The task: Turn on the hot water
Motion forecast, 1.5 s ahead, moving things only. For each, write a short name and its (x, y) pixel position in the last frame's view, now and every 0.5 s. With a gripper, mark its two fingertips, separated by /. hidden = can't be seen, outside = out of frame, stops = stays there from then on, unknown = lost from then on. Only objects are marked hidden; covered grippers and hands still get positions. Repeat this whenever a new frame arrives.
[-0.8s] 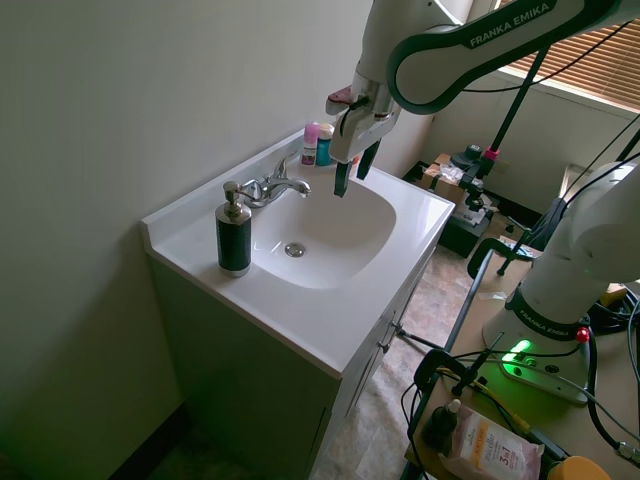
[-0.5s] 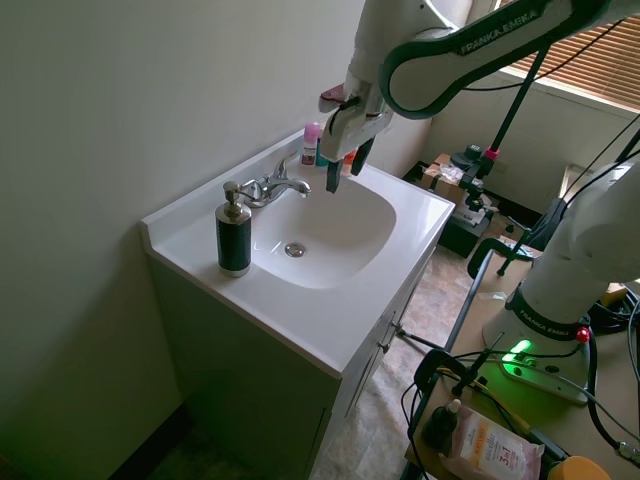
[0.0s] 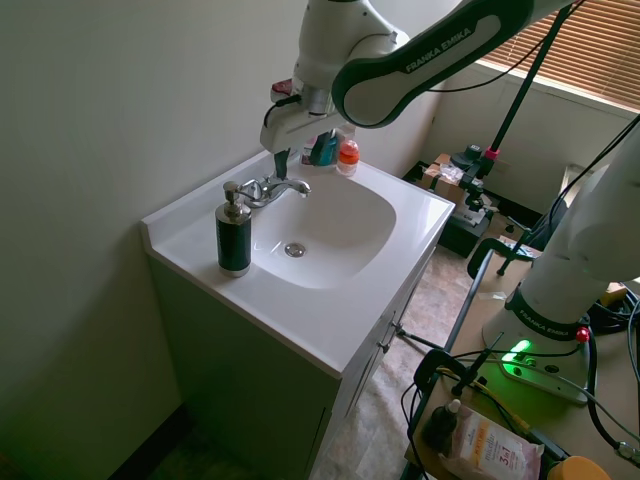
white Franka gripper with dark fingers: (282, 179)/(313, 164) (253, 179)/(286, 164) (238, 184)/(271, 169) (256, 189)/(288, 176)

